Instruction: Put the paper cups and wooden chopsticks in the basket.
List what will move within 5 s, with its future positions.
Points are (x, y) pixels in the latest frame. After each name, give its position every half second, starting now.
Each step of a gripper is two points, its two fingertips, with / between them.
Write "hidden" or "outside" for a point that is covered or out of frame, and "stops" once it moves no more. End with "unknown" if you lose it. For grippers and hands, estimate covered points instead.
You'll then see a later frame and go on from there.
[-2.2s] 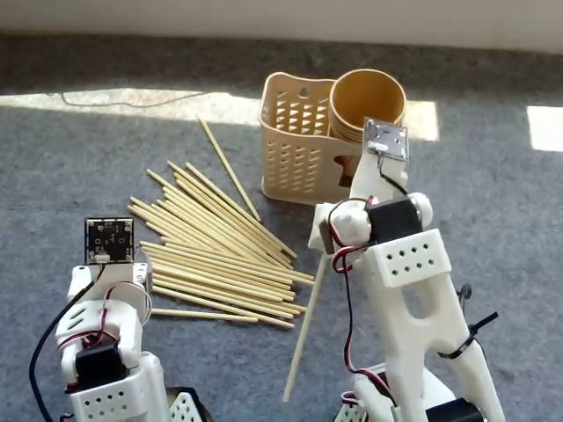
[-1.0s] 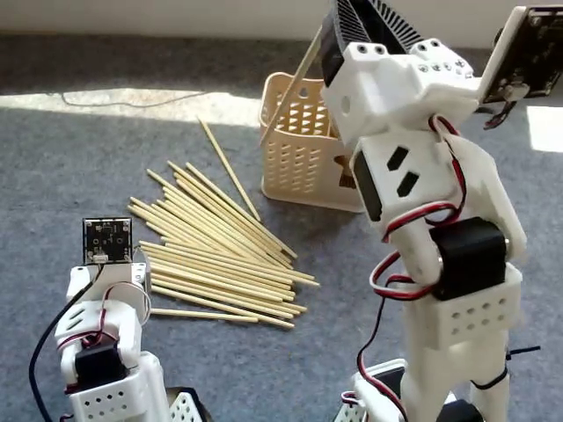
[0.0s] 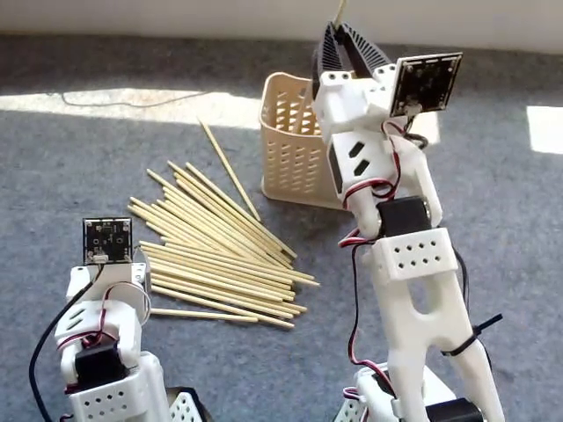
wooden chopstick: (315, 77) (323, 147) stops
left gripper: (128, 280)/(135, 280) (128, 280)/(135, 280) (128, 280)/(135, 280) (149, 286)/(156, 287) (155, 306)/(162, 307) (156, 311)/(163, 312) stops
right gripper: (331, 24)/(340, 24) (333, 61)/(365, 57) (315, 151)/(346, 146) (305, 212)/(337, 205) (305, 247)/(332, 238) (305, 259)/(331, 250) (305, 266)/(330, 258) (304, 263)/(329, 254) (302, 259)/(327, 250) (291, 266)/(315, 255) (280, 272)/(302, 261)

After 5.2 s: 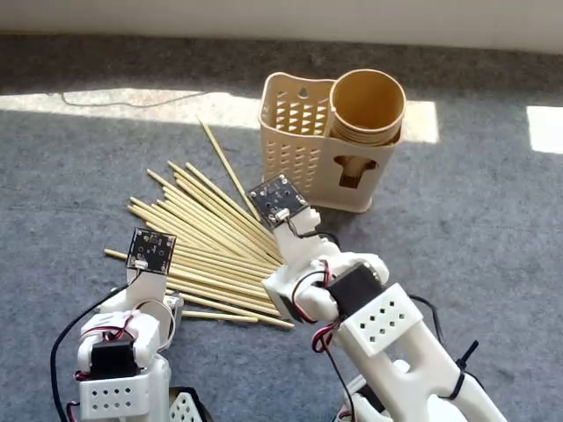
wooden chopstick: (230, 170) (230, 170) (230, 170) (230, 170) (228, 168) (214, 172) (234, 196) (255, 220) (291, 279) (293, 300) (271, 324)
right gripper: (275, 274)/(297, 263) (259, 252)/(281, 241) (239, 227)/(260, 215) (230, 205)/(250, 194) (234, 199)/(252, 190) (230, 201)/(237, 197) (247, 221)/(254, 216) (265, 240)/(272, 235) (299, 295)/(306, 289) (302, 306)/(310, 300) (292, 297)/(304, 289)

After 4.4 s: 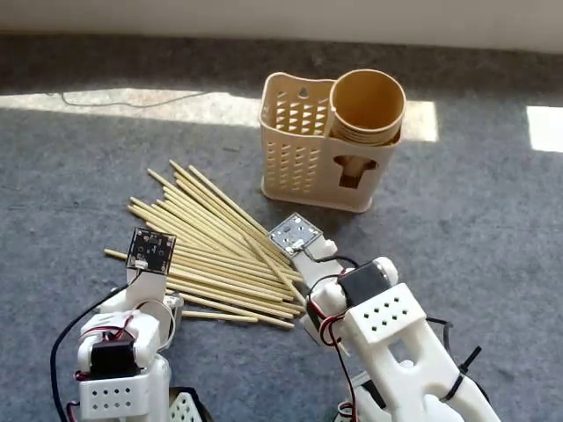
wooden chopstick: (297, 295) (275, 320) (271, 324) (271, 324) (271, 324) (265, 330) (265, 335) (269, 324) (273, 310) (292, 265) (311, 213)
right gripper: (304, 308)/(311, 302) (294, 299)/(305, 291) (263, 310)/(278, 296) (258, 323)/(274, 308) (261, 331)/(277, 316) (266, 337)/(274, 328) (266, 340)/(271, 333) (268, 329)/(274, 323) (271, 314)/(278, 309) (286, 266)/(296, 261) (305, 223)/(316, 219)

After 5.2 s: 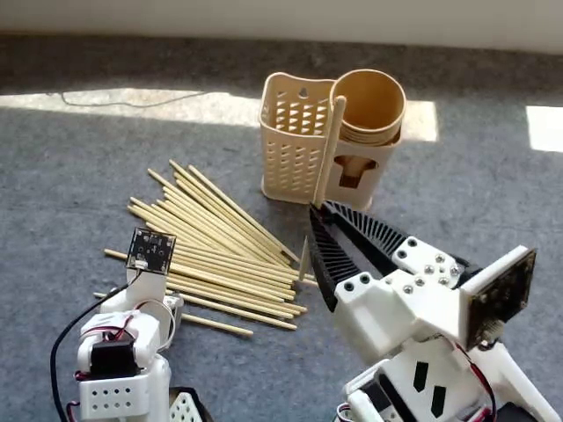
wooden chopstick: (320, 193) (324, 108) (318, 89) (312, 71) (301, 78) (285, 102) (281, 115) (280, 127) (279, 134) stops
right gripper: (312, 207)/(325, 203) (304, 128)/(318, 126) (305, 92)/(317, 91) (305, 56)/(316, 55) (307, 75)/(322, 71) (310, 130)/(331, 121) (316, 164)/(333, 156) (324, 191)/(333, 188) (328, 208)/(334, 207) (329, 211)/(334, 210) (329, 219)/(334, 218)

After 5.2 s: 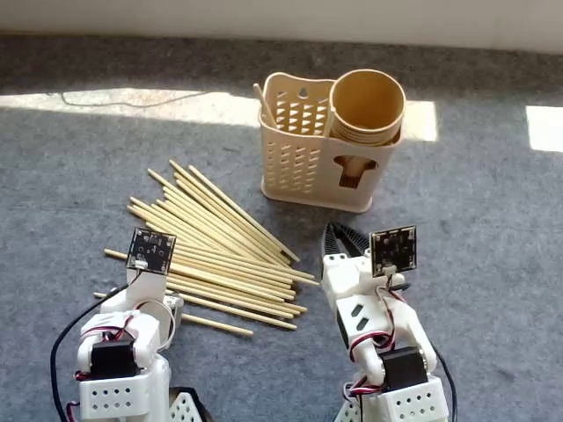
wooden chopstick: (217, 306) (217, 306) (217, 306) (217, 306) (217, 306) (217, 306) (221, 301) (223, 314) (223, 337) (226, 351) (226, 351)
left gripper: (156, 312)/(163, 313) (153, 268)/(160, 269) (152, 247)/(163, 253) (178, 262)/(190, 280) (208, 290)/(213, 313) (217, 295)/(223, 315) (221, 295)/(225, 308) (230, 290)/(232, 296) (240, 289)/(242, 295) (247, 315)/(251, 329) (247, 331)/(252, 351)
right gripper: (329, 223)/(334, 222) (334, 225)/(340, 224) (351, 242)/(357, 241) (369, 285)/(375, 285) (382, 311)/(387, 313) stops

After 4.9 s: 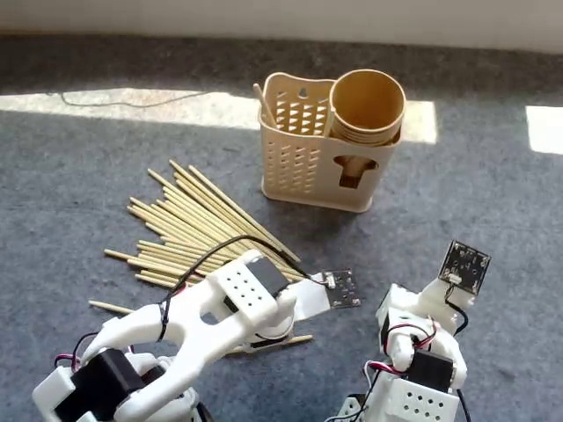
wooden chopstick: (323, 148) (323, 148) (323, 148) (323, 148) (323, 148) (323, 148) (323, 148) (323, 148) (321, 151) (311, 149) (300, 142)
wooden chopstick: (279, 134) (279, 134) (279, 134) (279, 134) (279, 134) hidden hidden hidden hidden hidden (285, 120)
wooden chopstick: (226, 351) (222, 347) (216, 342) (229, 293) (240, 183) (295, 90) (284, 55) (290, 71) (293, 105) (297, 123) (301, 120)
left gripper: (246, 329)/(252, 350) (249, 331)/(253, 346) (251, 330)/(253, 338) (259, 279)/(262, 286) (292, 173)/(297, 180) (306, 59)/(314, 64) (287, 14)/(297, 16) (290, 36)/(300, 37) (289, 80)/(306, 84) (276, 121)/(303, 130) (259, 164)/(285, 176)

